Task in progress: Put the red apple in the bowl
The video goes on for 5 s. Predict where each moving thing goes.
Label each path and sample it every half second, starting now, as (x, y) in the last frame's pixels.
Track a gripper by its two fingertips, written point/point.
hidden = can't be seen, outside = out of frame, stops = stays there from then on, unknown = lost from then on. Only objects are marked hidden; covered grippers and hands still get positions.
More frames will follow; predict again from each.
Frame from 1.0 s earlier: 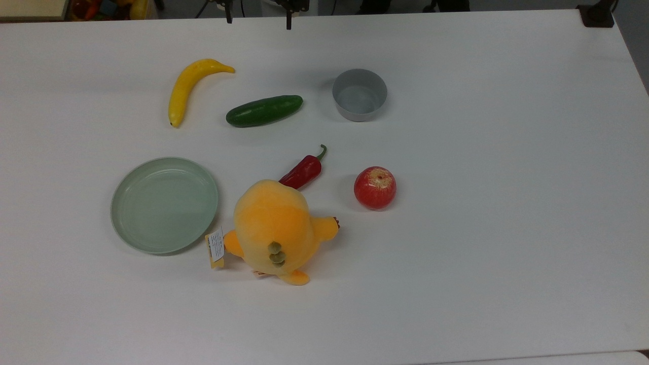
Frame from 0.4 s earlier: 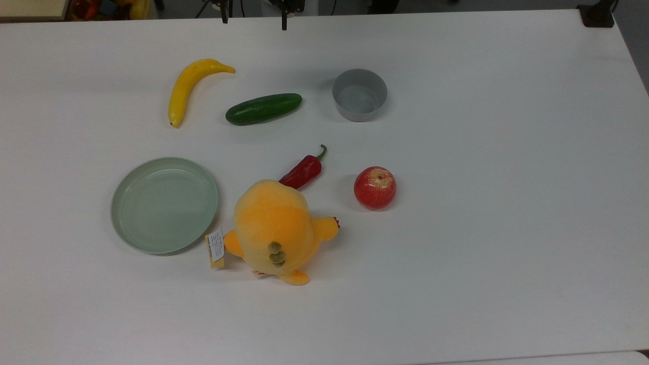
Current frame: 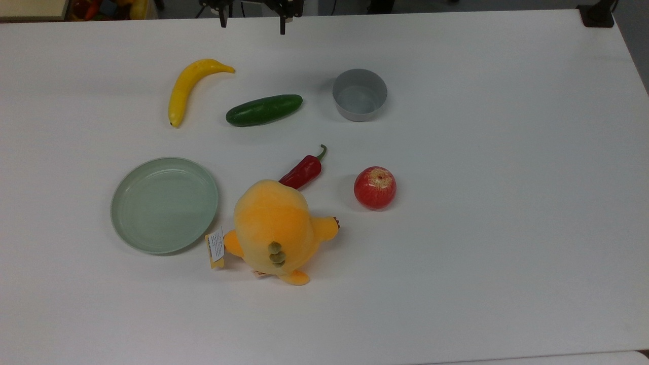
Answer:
red apple: (375, 188) (375, 188) (375, 188) (375, 188) (375, 188) (375, 188) (376, 188) (376, 181) (369, 138) (356, 94) (346, 55)
gripper: (227, 25)/(280, 31) (252, 63)/(308, 67) (316, 104)/(371, 103) (349, 147)/(399, 144) (350, 174)/(397, 171) (356, 186)/(400, 183) (357, 188)/(399, 185) (359, 188)/(397, 186) (350, 137)/(392, 137) (335, 93)/(380, 94) (324, 50)/(367, 51)

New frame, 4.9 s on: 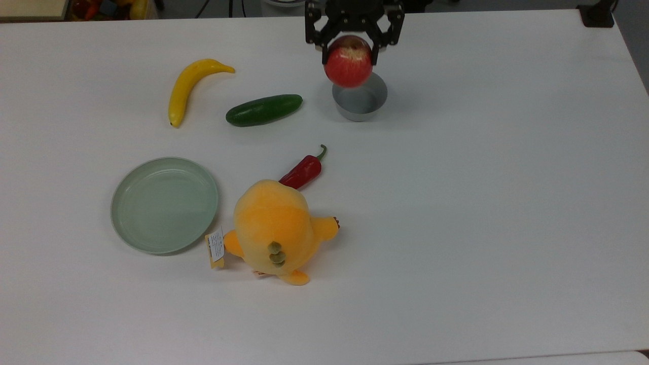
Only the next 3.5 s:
red apple: (348, 61) (338, 37) (343, 60) (354, 82) (356, 89) (361, 94) stops
gripper: (326, 60)/(370, 62) (316, 33)/(356, 34) (324, 60)/(361, 59) (338, 83)/(372, 81) (338, 83)/(379, 81) (340, 83)/(381, 81) (325, 72)/(372, 71) (254, 24)/(307, 25)

